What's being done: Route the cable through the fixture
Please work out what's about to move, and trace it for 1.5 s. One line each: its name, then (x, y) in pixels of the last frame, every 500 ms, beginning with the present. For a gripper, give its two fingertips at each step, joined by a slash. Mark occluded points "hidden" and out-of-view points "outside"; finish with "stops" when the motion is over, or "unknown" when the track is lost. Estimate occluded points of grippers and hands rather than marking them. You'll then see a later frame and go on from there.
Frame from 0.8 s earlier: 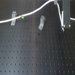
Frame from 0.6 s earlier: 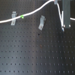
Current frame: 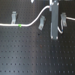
white cable: (40, 14) (38, 13) (37, 12) (37, 14)
robot gripper: (51, 11)/(51, 9) (43, 13)/(43, 11) (41, 15)/(41, 14) (40, 17)/(40, 15)

